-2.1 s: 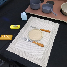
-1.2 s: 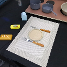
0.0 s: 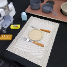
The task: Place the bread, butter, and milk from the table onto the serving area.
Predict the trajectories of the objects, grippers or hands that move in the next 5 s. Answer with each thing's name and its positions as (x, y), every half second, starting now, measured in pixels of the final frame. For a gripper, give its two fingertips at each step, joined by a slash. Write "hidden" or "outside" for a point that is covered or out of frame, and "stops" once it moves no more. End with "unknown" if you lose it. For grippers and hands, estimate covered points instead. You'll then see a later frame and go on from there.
golden toy bread loaf: (6, 37) (6, 37) (6, 37) (6, 37) (6, 38) (6, 38) (8, 36) (14, 31) (21, 27) (27, 27) (32, 29)
gripper: (4, 30)/(11, 23) (2, 35)/(5, 27) (3, 37)/(6, 30) (4, 40)/(7, 32) (4, 40)/(7, 33) (4, 40)/(6, 35) (6, 38)/(8, 34) (14, 31)/(15, 26) (21, 28)/(22, 24) (27, 29)/(28, 24) (33, 31)/(33, 26)

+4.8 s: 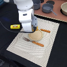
golden toy bread loaf: (31, 28) (33, 30) (35, 33) (36, 34) stops
gripper: (31, 30)/(31, 25) (36, 32)/(36, 28) (36, 33)/(37, 29) (36, 35)/(36, 30) (37, 35)/(38, 27) (35, 28)/(36, 20) (28, 26)/(30, 19) (24, 27)/(26, 20) (20, 29)/(22, 22) (15, 28)/(17, 21) (13, 27)/(16, 20)

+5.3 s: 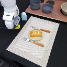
yellow butter block: (15, 27) (15, 27) (15, 27) (16, 26) (17, 25) (19, 22) (21, 22) (24, 24) (25, 30) (26, 39) (28, 44)
gripper: (14, 27)/(16, 21) (15, 28)/(17, 22) (15, 29)/(17, 22) (15, 27)/(16, 24) (16, 24)/(18, 22) (18, 22)/(20, 20) (19, 22)/(22, 19) (22, 23)/(24, 20) (23, 31)/(26, 28) (24, 40)/(27, 37) (26, 46)/(30, 43)

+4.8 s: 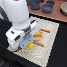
yellow butter block: (28, 44) (28, 45) (29, 46) (29, 47) stops
gripper: (25, 44)/(29, 41) (26, 47)/(30, 44) (25, 48)/(32, 44) (25, 49)/(35, 43) (21, 42)/(33, 37) (19, 34)/(31, 29) (20, 27)/(31, 22) (22, 22)/(31, 17) (23, 19)/(31, 13) (24, 18)/(30, 12) (24, 17)/(28, 11)

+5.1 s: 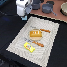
light blue milk carton: (24, 16) (24, 16) (24, 16) (24, 16) (24, 16) (24, 16) (24, 16) (24, 16) (24, 16) (24, 16) (26, 14)
gripper: (24, 16)/(28, 11) (23, 12)/(26, 7) (26, 10)/(27, 5) (27, 11)/(27, 6) (27, 13)/(27, 8) (27, 14)/(26, 9) (25, 16)/(25, 11) (23, 17)/(23, 12) (23, 18)/(23, 12) (23, 17)/(23, 13) (25, 15)/(25, 12)

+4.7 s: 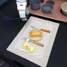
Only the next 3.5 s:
light blue milk carton: (24, 16) (28, 12) (31, 10) (36, 11) (39, 15) (41, 19) (40, 23) (41, 23)
gripper: (24, 17)/(24, 14) (26, 12)/(27, 9) (30, 9)/(31, 6) (35, 11)/(35, 7) (38, 15)/(39, 11) (40, 20)/(40, 16) (39, 23)/(40, 19) (41, 21)/(44, 15)

